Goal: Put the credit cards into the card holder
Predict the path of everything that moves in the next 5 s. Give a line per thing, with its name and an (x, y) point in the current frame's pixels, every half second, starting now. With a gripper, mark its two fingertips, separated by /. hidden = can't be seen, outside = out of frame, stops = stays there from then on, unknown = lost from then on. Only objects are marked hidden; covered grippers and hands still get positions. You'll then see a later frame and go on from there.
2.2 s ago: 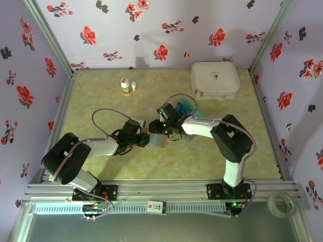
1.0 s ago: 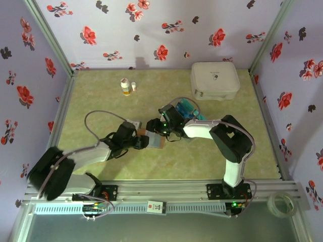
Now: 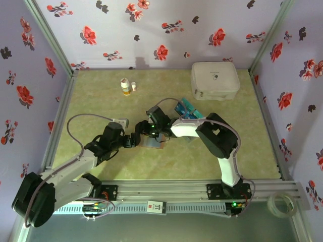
clear stand with blue and teal cards: (188, 119) (188, 119) (188, 119) (188, 119) (188, 119) (187, 118) (182, 112) (180, 109) stops
blue credit card: (193, 122) hidden (193, 122) (193, 122) (193, 122) (192, 120) (187, 115) (185, 113) stops
robot's right gripper: (136, 130)/(143, 132) (144, 121)/(151, 123) (164, 130)/(172, 130) (183, 140)/(192, 141) (185, 143)/(198, 144) (180, 140)/(192, 140) (173, 130)/(184, 131) (171, 129)/(182, 130) (167, 140)/(176, 140) (171, 141)/(171, 141) (176, 144)/(176, 144)

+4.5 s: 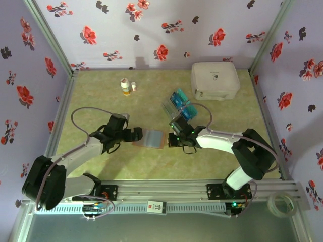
brown card holder with clear sleeves: (149, 138) (153, 141) stops
blue credit card: (185, 113) (185, 113) (185, 113) (185, 113) hidden hidden (185, 113) (184, 114) (176, 116) (165, 119) (162, 127)
robot's right gripper: (171, 141)/(171, 141) (176, 144)/(176, 144) (173, 142)/(184, 140) (177, 117)/(196, 115) (174, 115)/(183, 113) (177, 117)/(182, 116) (178, 117)/(181, 116) (179, 117)/(179, 117) (178, 114)/(179, 113) (168, 113)/(168, 113) (163, 128)/(163, 128)

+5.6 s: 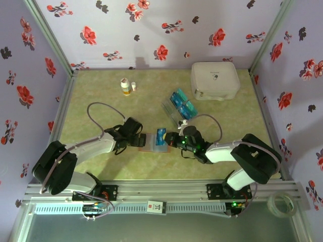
blue credit card: (161, 137) (160, 138) (158, 138) (157, 138) (157, 138) (158, 139) (158, 140) (157, 140) stops
robot's right gripper: (164, 136)/(164, 136) (163, 136)/(163, 136) (161, 138)/(161, 138) (160, 137)/(160, 137) (160, 137)/(160, 137) (162, 138)/(162, 138) (161, 138)/(161, 138) (160, 139)/(160, 139) (161, 141)/(161, 141) stops

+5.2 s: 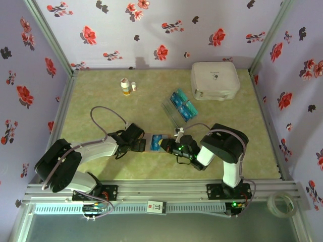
blue credit card: (156, 143) (155, 143) (154, 142) (154, 143) (154, 143) (154, 143) (154, 143) (151, 143) (146, 143) stops
robot's left gripper: (124, 141)/(141, 144) (124, 141)/(141, 144) (124, 142)/(141, 144) (123, 142)/(141, 144) (123, 141)/(140, 142) (115, 139)/(133, 138) stops
robot's right gripper: (160, 142)/(160, 142) (159, 143)/(159, 143) (156, 141)/(157, 142) (152, 140)/(158, 142) (156, 136)/(162, 136) (163, 138)/(164, 138) (162, 141)/(162, 141) (158, 141)/(158, 141) (152, 141)/(152, 141) (155, 142)/(155, 142) (160, 141)/(161, 141)

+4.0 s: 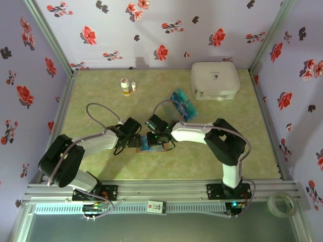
robot's left gripper: (117, 141)/(135, 141) (117, 139)/(135, 139) (116, 140)/(134, 140) (117, 142)/(135, 142) (119, 143)/(137, 144) (120, 144)/(138, 144) (120, 144)/(138, 144) (114, 141)/(132, 139) (116, 136)/(134, 135) (123, 136)/(141, 135) (130, 137)/(147, 137)
robot's right gripper: (152, 141)/(152, 141) (155, 142)/(155, 142) (160, 141)/(161, 141) (153, 141)/(153, 141) (154, 143)/(154, 143) (154, 145)/(154, 144) (152, 145)/(152, 145) (154, 140)/(154, 140) (155, 136)/(156, 136) (163, 133)/(163, 133) (162, 134)/(162, 134)

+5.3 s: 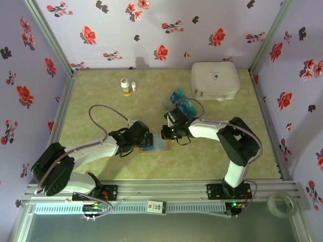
robot's left gripper: (131, 138)/(149, 138) (133, 140)/(150, 140) (135, 140)/(153, 140) (138, 140)/(156, 141) (137, 143)/(154, 144) (137, 143)/(154, 144) (137, 143)/(154, 144) (137, 143)/(154, 144) (133, 138)/(151, 139) (119, 138)/(137, 137) (118, 137)/(136, 135)
robot's right gripper: (163, 136)/(163, 136) (162, 136)/(162, 136) (159, 137)/(160, 137) (159, 137)/(159, 137) (159, 137)/(159, 137) (157, 132)/(162, 133) (159, 136)/(164, 137) (156, 137)/(161, 137) (153, 134)/(158, 135) (141, 133)/(146, 133) (140, 136)/(145, 137)

